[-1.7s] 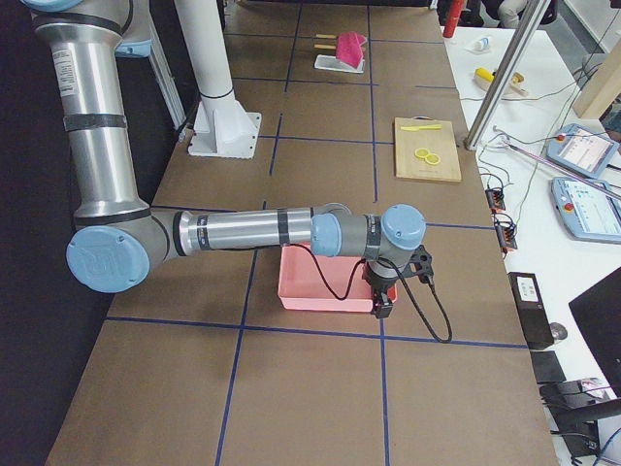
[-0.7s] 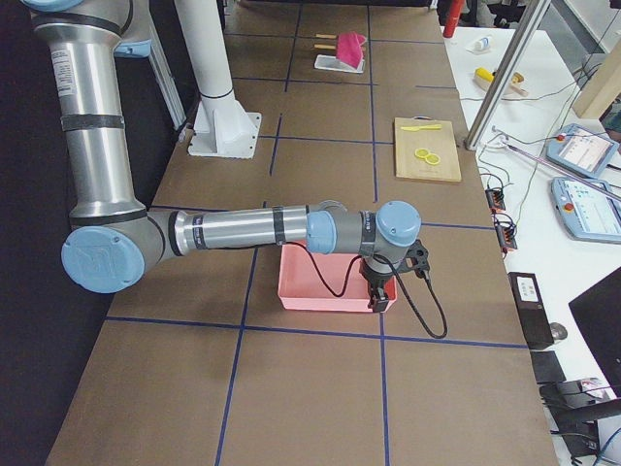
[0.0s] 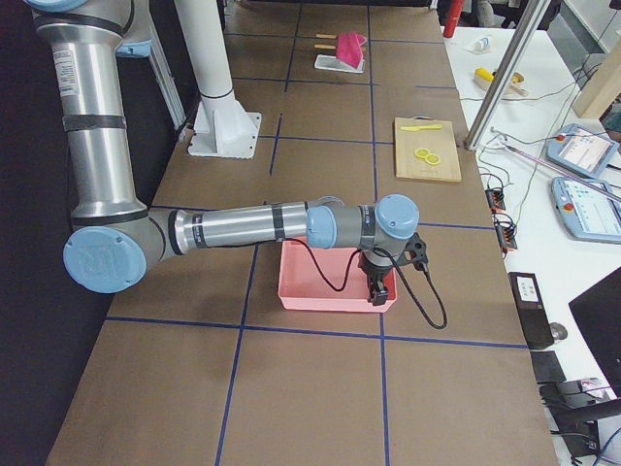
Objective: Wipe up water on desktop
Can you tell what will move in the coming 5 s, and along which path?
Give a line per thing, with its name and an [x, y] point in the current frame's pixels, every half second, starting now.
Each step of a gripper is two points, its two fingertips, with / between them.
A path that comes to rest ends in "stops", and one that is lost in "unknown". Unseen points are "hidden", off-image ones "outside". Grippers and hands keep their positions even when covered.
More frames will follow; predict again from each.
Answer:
pink cloth: [350, 49] [350, 49] [350, 49] [350, 50] [352, 49] [357, 54] [359, 74] [355, 96] [353, 104] [351, 112] [348, 119]
robot's left gripper: outside [349, 17]/[349, 26] [346, 29]/[346, 38] [346, 32]/[346, 39] [348, 33]/[348, 33] [355, 34]/[356, 34] [352, 57]/[352, 57] [350, 84]/[350, 84] [353, 94]/[353, 94] [347, 100]/[348, 100] [341, 104]/[342, 104]
robot's right gripper: [362, 268]/[371, 299] [361, 262]/[371, 293] [359, 261]/[369, 292] [358, 261]/[368, 291] [358, 260]/[368, 289] [357, 225]/[366, 252] [354, 183]/[361, 208] [346, 136]/[352, 158] [336, 108]/[343, 129] [327, 96]/[337, 114] [322, 101]/[334, 115]

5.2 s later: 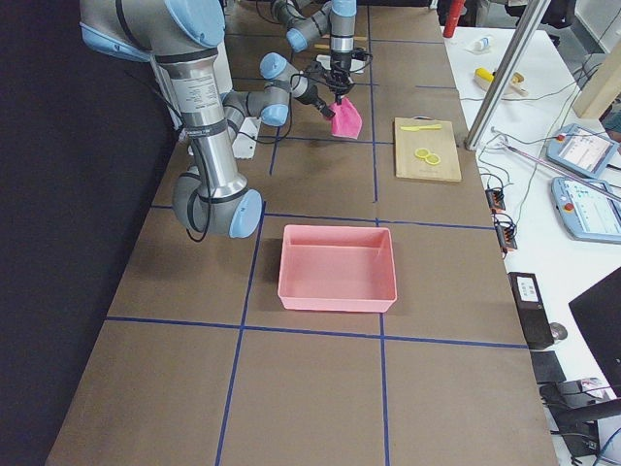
pink cloth: [345, 119] [341, 120] [338, 120] [335, 120] [331, 122] [325, 147] [320, 172] [316, 185] [319, 172] [320, 159] [315, 186]
robot's left gripper: [338, 105]/[339, 105] [331, 105]/[332, 105] [330, 104]/[331, 104] [330, 104]/[331, 104] [330, 102]/[334, 103] [345, 82]/[358, 83] [357, 73]/[369, 75] [366, 62]/[375, 64] [378, 42]/[386, 44] [376, 22]/[381, 27] [373, 5]/[375, 12]
robot's right gripper: [321, 102]/[334, 115] [319, 104]/[332, 117] [318, 105]/[329, 117] [321, 109]/[326, 113] [323, 112]/[324, 113] [319, 123]/[320, 124] [317, 151]/[317, 152] [314, 182]/[314, 183] [321, 158]/[321, 158] [322, 150]/[322, 150] [316, 188]/[316, 188]

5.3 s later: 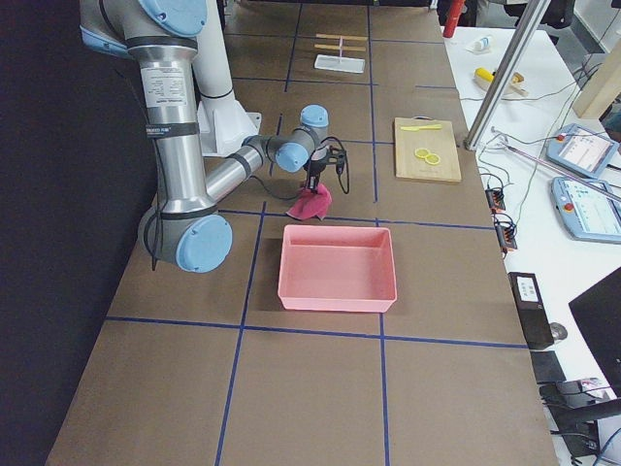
pink cloth: [311, 203] [312, 182] [314, 163] [331, 176] [347, 190] [345, 222] [340, 259] [335, 271] stops
robot's left gripper: outside/[376, 5] outside/[370, 3] outside outside outside outside stops
robot's right gripper: [314, 190]/[314, 191] [315, 156]/[315, 156] [318, 154]/[318, 155] [321, 178]/[321, 179] [343, 175]/[343, 176] [343, 216]/[343, 217] [338, 247]/[338, 249] [339, 245]/[338, 256] [346, 236]/[346, 264] [345, 252]/[347, 283] [342, 262]/[344, 294]

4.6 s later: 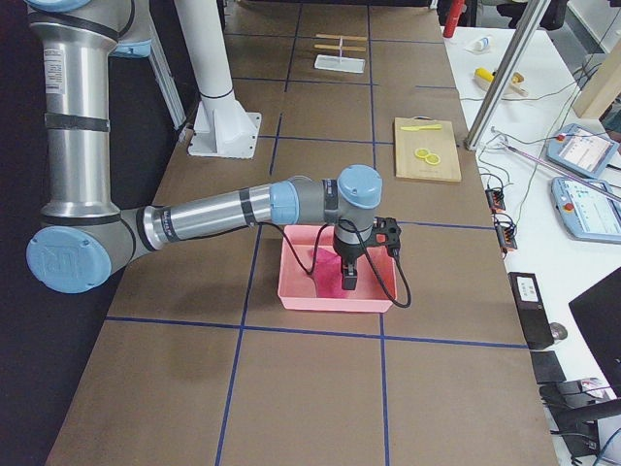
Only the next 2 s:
robot's right gripper: [344, 255]/[346, 286] [341, 263]/[343, 294] [338, 266]/[340, 298] [339, 274]/[340, 306] [339, 276]/[340, 308]

